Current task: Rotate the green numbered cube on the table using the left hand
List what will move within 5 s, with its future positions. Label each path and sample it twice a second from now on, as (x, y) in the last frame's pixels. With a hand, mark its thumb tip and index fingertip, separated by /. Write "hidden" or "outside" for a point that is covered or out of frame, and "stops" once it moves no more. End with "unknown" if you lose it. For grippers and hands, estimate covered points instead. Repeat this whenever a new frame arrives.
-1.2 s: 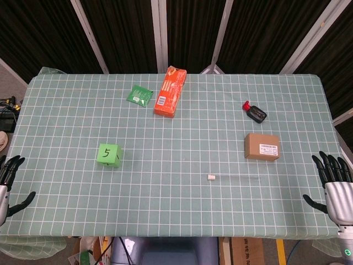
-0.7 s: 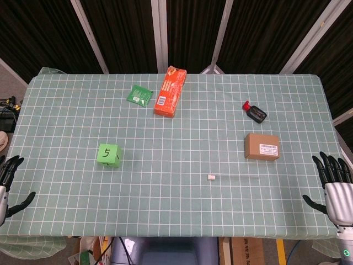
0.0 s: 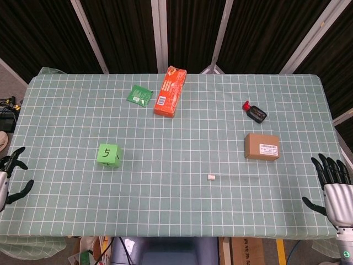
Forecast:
green numbered cube: (109, 156) (109, 156) (109, 156) (109, 156) (113, 156) (119, 156) (125, 155) (128, 153) (131, 151) (131, 149) (131, 145)
left robot hand: (33, 181)/(24, 148) (39, 167)/(44, 145) (64, 170)/(70, 151) (84, 173)/(90, 156) (95, 177)/(101, 159) (104, 181)/(111, 164) (114, 182)/(121, 164) (124, 179)/(131, 162) (130, 174)/(136, 157) (132, 171)/(138, 153) (134, 166)/(139, 148)
right robot hand: (303, 198)/(312, 158) (301, 198)/(310, 158) (302, 197)/(312, 158) (302, 197)/(312, 157) (303, 197)/(314, 157) (306, 197)/(318, 157) (308, 196)/(321, 156) (309, 196)/(323, 156) (310, 196)/(325, 156) stops

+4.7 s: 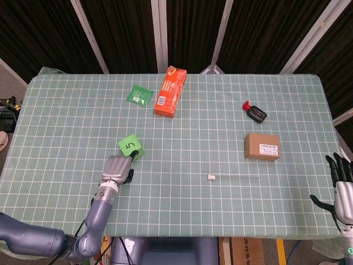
green numbered cube: (131, 147) (131, 144) (129, 142) (128, 142) (128, 142) (128, 142) (128, 142) (130, 143) (134, 144) (139, 146) (139, 146)
left robot hand: (132, 169)/(138, 152) (135, 163)/(139, 145) (133, 158)/(136, 139) (127, 155)/(130, 136) (108, 155)/(111, 136) (97, 157)/(102, 138) (105, 159)/(110, 141) (113, 160)/(117, 142) (118, 163)/(122, 146) (114, 168)/(119, 150) (73, 173)/(75, 150)

